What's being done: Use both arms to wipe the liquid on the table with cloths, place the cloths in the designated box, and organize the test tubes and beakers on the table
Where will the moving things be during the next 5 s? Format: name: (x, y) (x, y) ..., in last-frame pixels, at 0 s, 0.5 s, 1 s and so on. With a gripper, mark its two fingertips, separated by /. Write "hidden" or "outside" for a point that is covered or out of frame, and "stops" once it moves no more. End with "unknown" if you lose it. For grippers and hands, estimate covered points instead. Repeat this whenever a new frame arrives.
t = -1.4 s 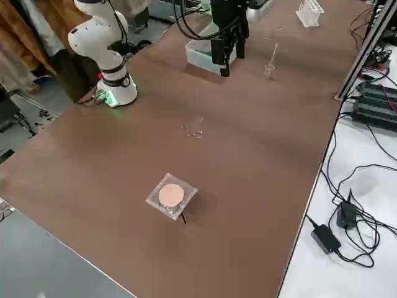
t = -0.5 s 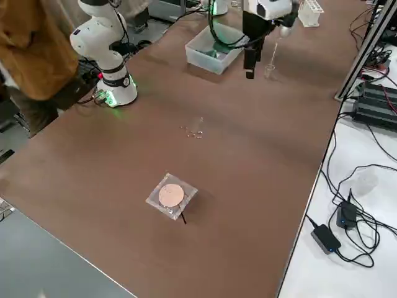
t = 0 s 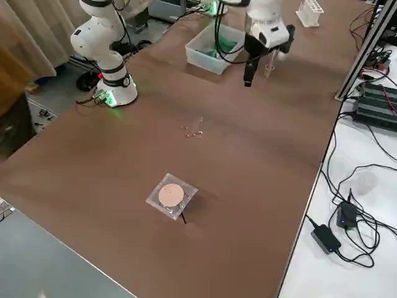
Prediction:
green cloth: (225, 45) (224, 45) (224, 44) (224, 43) (223, 43) (234, 35) (262, 19) (272, 20) (269, 30) (266, 28) (265, 23)
robot's left gripper: outside (233, 18)/(242, 14) (225, 40)/(235, 35) (223, 46)/(232, 40) (221, 44)/(225, 42) (232, 38)/(233, 37) (260, 16)/(260, 15) (281, 14)/(281, 13) (273, 29)/(273, 28) (270, 33)/(271, 32) (278, 24)/(278, 23)
robot's right gripper: (248, 85)/(255, 68) (247, 70)/(255, 56) (238, 42)/(248, 35) (234, 46)/(245, 39) (238, 55)/(250, 49) (238, 57)/(250, 50) (236, 49)/(246, 43) (216, 37)/(227, 34) (211, 54)/(222, 52) (211, 64)/(220, 63) (215, 64)/(216, 64)

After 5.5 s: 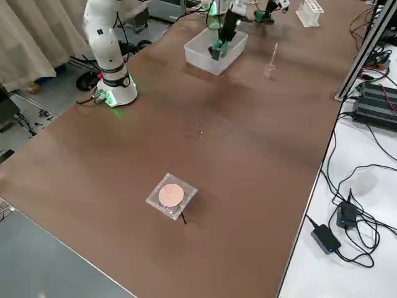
green cloth: (218, 49) (227, 58) (217, 86) (202, 120) (201, 128) (208, 119) (203, 130) (195, 138) (179, 138) (193, 122) (200, 117)
green cloth: (264, 17) hidden hidden (270, 34) (270, 26) (270, 13) (265, 11) (257, 10) (237, 16) (227, 21) (223, 29)
robot's left gripper: (265, 17)/(265, 16) (261, 20)/(261, 20) (268, 34)/(268, 34) (270, 38)/(270, 37) (275, 23)/(275, 22) (273, 12)/(273, 12) (277, 9)/(277, 8) (264, 3)/(264, 3) (241, 10)/(242, 9) (229, 17)/(229, 17) (229, 22)/(231, 19)
robot's right gripper: (222, 47)/(223, 47) (232, 52)/(233, 52) (219, 100)/(220, 99) (201, 130)/(202, 129) (196, 134)/(197, 133) (210, 118)/(211, 116) (214, 117)/(215, 116) (192, 145)/(192, 143) (179, 142)/(179, 141) (189, 128)/(190, 126) (205, 120)/(206, 118)

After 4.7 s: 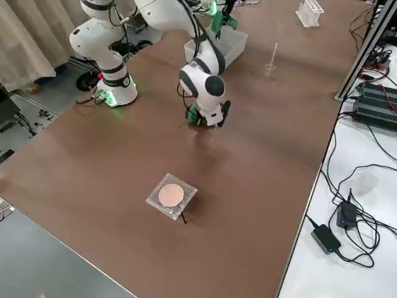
green cloth: (198, 116) (201, 118) (204, 121) (203, 125) (189, 136) (183, 137) (189, 129) (189, 133) (190, 134) (192, 130) (193, 125)
green cloth: (223, 24) (223, 32) (223, 40) (223, 47) stops
robot's left gripper: (228, 19)/(228, 18) (230, 23)/(234, 18) (241, 20)/(246, 13) (273, 20)/(274, 14) (279, 33)/(279, 30) (279, 40)/(278, 38) (280, 43)/(279, 42) stops
robot's right gripper: (200, 120)/(201, 118) (199, 132)/(200, 130) (192, 145)/(193, 143) (213, 120)/(214, 118) (193, 142)/(194, 141) (180, 141)/(181, 139) (198, 117)/(198, 115) (200, 118)/(201, 117) (189, 148)/(190, 146) (191, 135)/(192, 133) (198, 112)/(199, 111)

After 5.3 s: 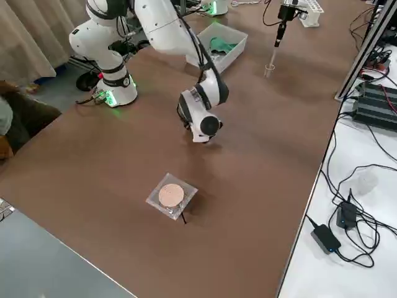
green cloth: (194, 123) (174, 139) (202, 102) (223, 70) (219, 60) (216, 49) stops
glass test tube: (272, 59) (275, 51) hidden hidden hidden hidden hidden hidden hidden hidden hidden
robot's left gripper: (279, 43)/(279, 42) (281, 34)/(281, 34) (283, 15)/(283, 15) outside outside outside outside outside outside outside outside
robot's right gripper: (192, 117)/(193, 116) (175, 140)/(176, 139) (198, 112)/(199, 111) (224, 58)/(225, 56) (227, 33)/(228, 32) (213, 38)/(216, 35) (224, 35)/(234, 27) (255, 60)/(260, 46) (266, 69)/(264, 52) (273, 73)/(263, 59) (274, 69)/(261, 61)

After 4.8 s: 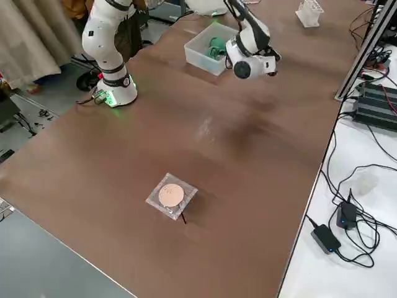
small glass beaker: hidden hidden hidden (269, 71) (269, 71) (271, 74) (275, 79) (279, 84) (263, 98) (243, 113) (222, 129)
robot's right gripper: (274, 68)/(262, 57) (276, 72)/(262, 65) (278, 77)/(264, 72) (277, 73)/(263, 68) (279, 72)/(265, 67) (277, 71)/(269, 68) (279, 71)/(271, 69) (286, 81)/(277, 77) (284, 98)/(274, 93) (267, 111)/(257, 106) (236, 129)/(225, 122)

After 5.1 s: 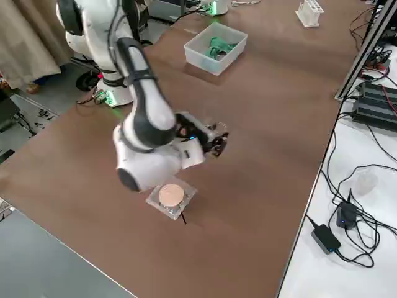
small glass beaker: (218, 132) (185, 157) (172, 172) (169, 178) (168, 182) (167, 184) stops
robot's right gripper: (226, 135)/(216, 127) (194, 160)/(185, 150) (182, 175)/(174, 164) (176, 183)/(169, 171) (177, 186)/(171, 174) (178, 188)/(170, 174) (177, 193)/(165, 171) (163, 197)/(152, 174) (185, 170)/(169, 146) (250, 134)/(235, 113) (284, 108)/(275, 86)

